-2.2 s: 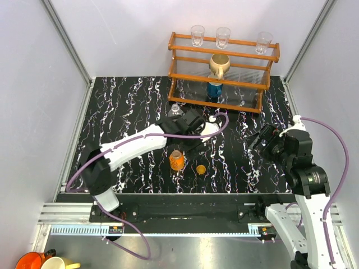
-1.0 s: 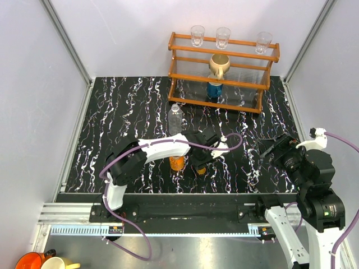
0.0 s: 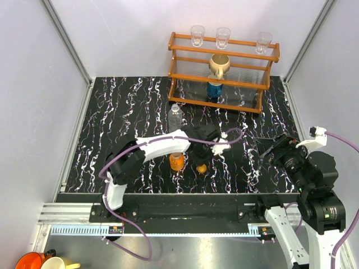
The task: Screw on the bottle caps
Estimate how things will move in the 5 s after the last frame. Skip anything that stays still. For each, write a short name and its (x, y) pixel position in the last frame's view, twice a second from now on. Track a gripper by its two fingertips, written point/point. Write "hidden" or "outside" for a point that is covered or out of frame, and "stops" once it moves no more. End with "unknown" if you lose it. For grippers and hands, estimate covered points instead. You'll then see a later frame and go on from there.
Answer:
orange bottle cap: (201, 168) (190, 119) (180, 122) (176, 127) (174, 131) (173, 132) (172, 134) (181, 137) (193, 138) (198, 136) (203, 135)
robot's left gripper: (202, 164)/(202, 164) (189, 117)/(189, 117) (181, 123)/(181, 123) (175, 128)/(175, 128) (174, 130)/(174, 130) (173, 131)/(173, 131) (173, 132)/(173, 132) (172, 131)/(169, 130) (162, 153)/(169, 166) (169, 148)/(177, 162) (173, 151)/(180, 163)
robot's right gripper: (255, 138)/(270, 145) (236, 135)/(250, 127) (190, 141)/(201, 119) (174, 143)/(188, 119) (171, 139)/(183, 120) (167, 137)/(177, 122) (167, 136)/(174, 125) (173, 142)/(179, 131) (191, 142)/(199, 131) (192, 140)/(200, 130) (197, 138)/(205, 129)

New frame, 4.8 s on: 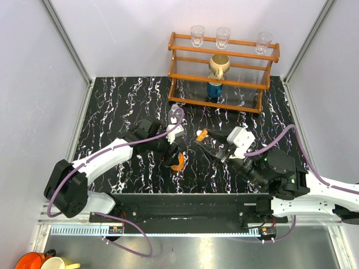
orange bottle: (177, 161) (177, 161) (176, 160) (164, 164) (163, 169) (165, 171) (165, 171) (167, 173) (167, 172) (166, 161) (155, 159)
orange bottle cap: (202, 135) (205, 135) (209, 136) (208, 137) (208, 138) (208, 139) (209, 138) (207, 138) (208, 139) (209, 151) (190, 169)
robot's left gripper: (172, 150)/(179, 163) (177, 149)/(182, 158) (178, 150)/(181, 155) (169, 153)/(172, 160) (177, 169)/(179, 176) (178, 158)/(182, 176) (162, 158)/(167, 176) (159, 163)/(163, 180) (159, 168)/(160, 182) (157, 164)/(159, 176) (143, 152)/(144, 167)
robot's right gripper: (195, 139)/(204, 129) (198, 139)/(207, 129) (202, 140)/(210, 130) (202, 141)/(210, 132) (202, 142)/(210, 133) (202, 143)/(210, 134) (201, 143)/(209, 134) (201, 142)/(208, 133) (201, 143)/(209, 134) (208, 153)/(215, 146) (184, 177)/(189, 167)

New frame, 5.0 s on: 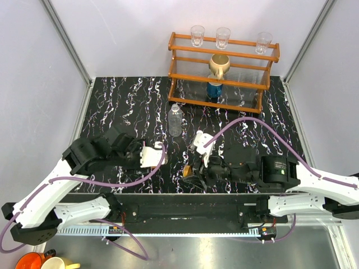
orange bottle: (154, 160) (159, 165) (161, 170) (160, 170) (159, 169) (159, 169) (159, 168) (159, 169) (159, 169) (159, 166) (160, 165)
orange bottle cap: (187, 171) (179, 172) (173, 170) (171, 170) (171, 170) (171, 169) (171, 167) (171, 166) (180, 155) (181, 153) (178, 150)
robot's left gripper: (143, 153)/(143, 167) (149, 157)/(147, 173) (151, 162)/(148, 177) (149, 161)/(147, 176) (149, 162)/(147, 177) (148, 162)/(146, 178) (146, 161)/(145, 176) (148, 160)/(146, 176) (147, 162)/(146, 177) (147, 160)/(147, 175) (148, 160)/(148, 175)
robot's right gripper: (184, 178)/(188, 168) (176, 178)/(179, 168) (172, 175)/(175, 165) (173, 177)/(176, 167) (172, 178)/(175, 168) (171, 178)/(174, 168) (170, 173)/(174, 164) (170, 171)/(174, 163) (175, 160)/(180, 152) (178, 156)/(184, 149) (174, 154)/(180, 147)

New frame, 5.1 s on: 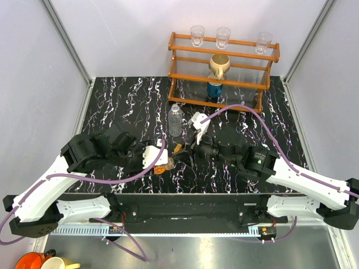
orange bottle: (160, 165) (161, 164) (161, 164) (159, 163) (156, 163) (155, 163) (154, 163) (155, 165) (160, 168) (166, 171) (167, 173)
orange bottle cap: (178, 149) (179, 150) (179, 150) (177, 152) (173, 151) (172, 152) (172, 152) (173, 155) (178, 167) (184, 177) (184, 171)
robot's left gripper: (148, 160)/(148, 175) (148, 159)/(148, 174) (149, 158)/(150, 173) (148, 157)/(149, 172) (143, 157)/(145, 172) (142, 159)/(143, 173) (141, 158)/(143, 173) (141, 159)/(142, 174) (150, 159)/(149, 175) (156, 165)/(153, 180) (156, 167)/(153, 182)
robot's right gripper: (174, 154)/(180, 146) (176, 155)/(182, 147) (176, 155)/(181, 148) (173, 157)/(179, 150) (169, 156)/(175, 149) (168, 158)/(174, 151) (168, 157)/(173, 151) (168, 159)/(173, 152) (179, 182)/(181, 173) (185, 184)/(187, 173) (183, 176)/(186, 166)

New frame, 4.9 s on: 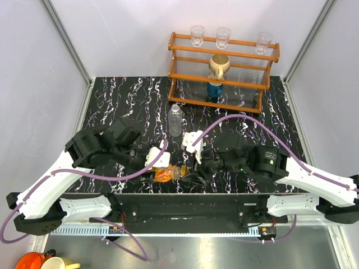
orange bottle: (167, 173) (165, 174) (165, 175) (164, 176) (161, 176) (155, 176) (151, 172) (151, 161) (153, 156) (161, 150) (167, 144)
orange bottle cap: (184, 171) (181, 170) (178, 174) (174, 175) (172, 175) (166, 174) (162, 170) (162, 159) (163, 156) (172, 148) (176, 136)
robot's left gripper: (156, 167)/(153, 182) (156, 168)/(153, 183) (156, 168)/(153, 183) (155, 169)/(152, 184) (151, 170)/(148, 185) (144, 169)/(142, 184) (141, 165)/(139, 181) (143, 152)/(143, 168) (144, 150)/(145, 166) (156, 148)/(158, 164) (164, 140)/(167, 156)
robot's right gripper: (183, 177)/(186, 167) (180, 176)/(183, 166) (179, 180)/(181, 170) (177, 181)/(179, 170) (172, 181)/(175, 171) (164, 180)/(168, 172) (160, 178)/(164, 171) (159, 162)/(165, 159) (160, 159)/(165, 159) (160, 151)/(171, 150) (172, 131)/(183, 122)

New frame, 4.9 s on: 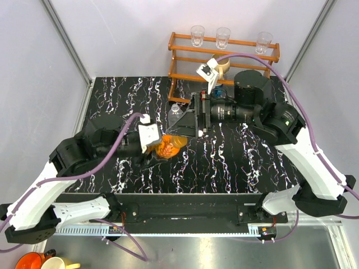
orange bottle: (168, 146) (164, 136) (167, 151) (164, 153) (165, 146) (165, 142) (162, 135) (152, 118) (153, 114) (156, 136) (158, 146)
orange bottle cap: (179, 141) (168, 122) (170, 138) (167, 140) (168, 133) (169, 128) (165, 121) (154, 105) (155, 102) (158, 123) (160, 133)
robot's left gripper: (164, 144)/(167, 159) (170, 137)/(170, 153) (175, 152)/(168, 168) (174, 153)/(167, 169) (174, 144)/(170, 159) (174, 144)/(170, 159) (171, 136)/(170, 151) (155, 117)/(163, 127) (149, 112)/(159, 122) (167, 138)/(165, 154) (168, 147)/(163, 163)
robot's right gripper: (168, 131)/(178, 124) (198, 147)/(199, 117) (182, 149)/(172, 118) (176, 146)/(159, 119) (171, 150)/(156, 126) (164, 139)/(158, 126) (161, 130)/(158, 118) (146, 103)/(154, 97) (138, 114)/(159, 100) (175, 126)/(182, 101) (160, 156)/(147, 128)

